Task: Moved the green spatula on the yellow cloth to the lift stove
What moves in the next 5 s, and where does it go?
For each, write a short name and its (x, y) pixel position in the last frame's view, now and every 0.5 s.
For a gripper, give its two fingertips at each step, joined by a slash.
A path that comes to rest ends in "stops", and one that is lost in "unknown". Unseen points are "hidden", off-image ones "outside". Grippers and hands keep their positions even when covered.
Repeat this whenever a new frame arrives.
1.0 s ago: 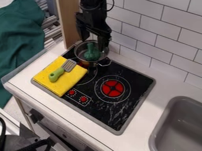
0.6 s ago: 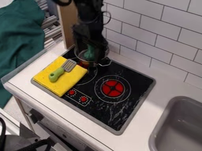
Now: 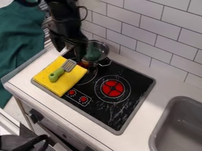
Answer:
green-handled spatula: (62, 70) (62, 70) (62, 70) (62, 70) (61, 69) (60, 69) (61, 68) (68, 81) (75, 93) (85, 103) (103, 103)
black robot gripper: (59, 52)/(79, 62) (53, 54)/(72, 63) (43, 61)/(62, 69) (41, 68)/(57, 76) (38, 70)/(54, 77) (38, 75)/(51, 80) (42, 77)/(51, 81) (48, 91)/(59, 95) (54, 105)/(66, 110) (63, 115)/(76, 121) (82, 112)/(92, 117)

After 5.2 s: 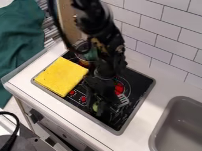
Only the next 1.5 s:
green-handled spatula: (111, 103) (115, 104) stops
black robot gripper: (89, 110)/(99, 116) (94, 113)/(104, 118) (91, 112)/(107, 121) (85, 89)/(107, 99)

